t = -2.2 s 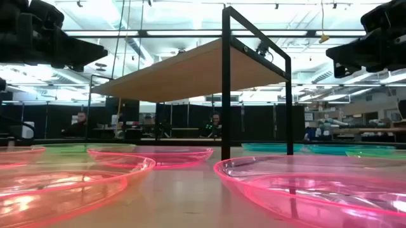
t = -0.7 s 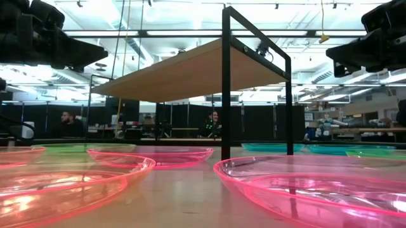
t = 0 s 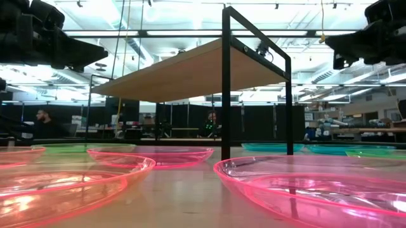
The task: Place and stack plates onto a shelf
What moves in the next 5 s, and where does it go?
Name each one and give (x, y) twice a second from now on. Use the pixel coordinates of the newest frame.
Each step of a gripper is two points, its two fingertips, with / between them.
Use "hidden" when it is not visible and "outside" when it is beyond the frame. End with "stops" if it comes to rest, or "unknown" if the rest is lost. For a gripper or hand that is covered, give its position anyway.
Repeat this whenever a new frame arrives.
robot's right gripper: (326, 40)/(325, 40) (329, 9)/(327, 12) outside/(325, 6) outside/(315, 11) outside/(312, 8) (290, 12)/(299, 20) (266, 63)/(274, 72) (266, 101)/(274, 107) (280, 133)/(288, 138) (283, 142)/(290, 148) (283, 143)/(289, 148)

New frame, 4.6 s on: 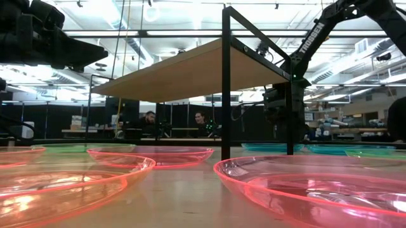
blue plastic plate: (273, 148) (272, 148) (273, 147) (275, 146) (278, 146) (280, 139) (276, 116) (270, 86) (256, 63) (241, 41) (226, 22)
robot's right gripper: (283, 142)/(290, 148) (284, 143)/(288, 148) (288, 147)/(289, 148) (290, 148)/(290, 148) (294, 147)/(294, 148) (293, 135)/(293, 135) (292, 113)/(292, 113) (286, 86)/(286, 86) (276, 71)/(276, 71) (257, 52)/(257, 52) (248, 46)/(248, 46)

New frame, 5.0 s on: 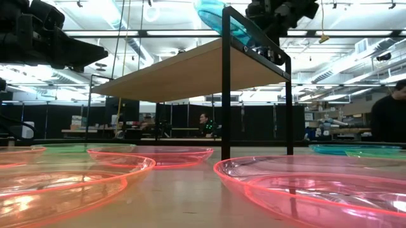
blue plastic plate: (226, 22) (216, 40) (216, 42) (216, 44) hidden hidden hidden hidden hidden hidden hidden
robot's left gripper: (107, 54)/(103, 51) (107, 54)/(103, 51) (107, 54)/(103, 51) (107, 54)/(103, 51) (107, 54)/(103, 51) (107, 54)/(103, 51) (107, 54)/(103, 51) (107, 54)/(103, 51) (104, 30)/(100, 23) (93, 28)/(89, 20) (52, 76)/(54, 71)
robot's right gripper: (248, 46)/(248, 46) (239, 65)/(239, 65) (242, 66)/(242, 66) (241, 66)/(242, 67) (241, 64)/(242, 68) (238, 61)/(239, 68) (236, 64)/(239, 75) (236, 70)/(239, 79) (249, 60)/(250, 68) (262, 61)/(264, 67) (264, 62)/(266, 68)

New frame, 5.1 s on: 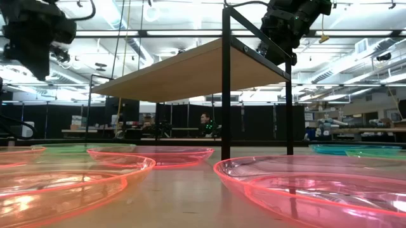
green plastic plate: (84, 149) (84, 149) (84, 149) (84, 149) (84, 149) (84, 149) (81, 150) (77, 150) (75, 151) (74, 145) (60, 120)
orange plastic plate: (14, 156) (14, 156) (14, 156) (14, 156) (14, 156) (14, 156) (12, 156) (10, 156) (8, 156) stops
robot's left gripper: (44, 81)/(47, 76) (46, 85)/(51, 82) (47, 129)/(54, 124) (44, 149)/(52, 144) (47, 152)/(56, 146) (48, 151)/(54, 148) (49, 150)/(50, 150) (47, 150)/(48, 150) (46, 150)/(46, 150) (48, 146)/(48, 146) (45, 117)/(45, 117)

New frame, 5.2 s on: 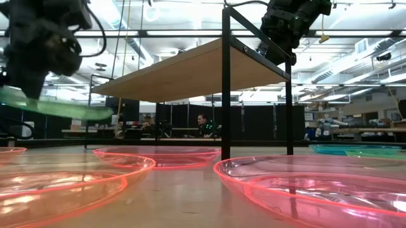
green plastic plate: (51, 106) (93, 46) (127, 26) (151, 56) (151, 64) (150, 71) (150, 76) stops
robot's left gripper: (35, 99)/(35, 99) (68, 41)/(68, 41) (100, 44)/(100, 43) (124, 64)/(124, 64) (121, 76)/(121, 76) (121, 80)/(122, 80) (121, 80)/(122, 80) (117, 83)/(126, 78) (117, 83)/(127, 78) (117, 75)/(126, 69) (109, 49)/(116, 39)

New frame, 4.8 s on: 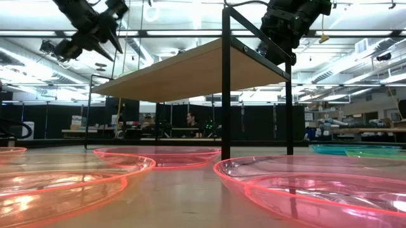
robot's left gripper: (113, 60)/(122, 52) (97, 40)/(101, 29) (47, 67)/(48, 54) (10, 107)/(7, 98) outside outside (4, 135)/outside (5, 135)/outside outside outside outside

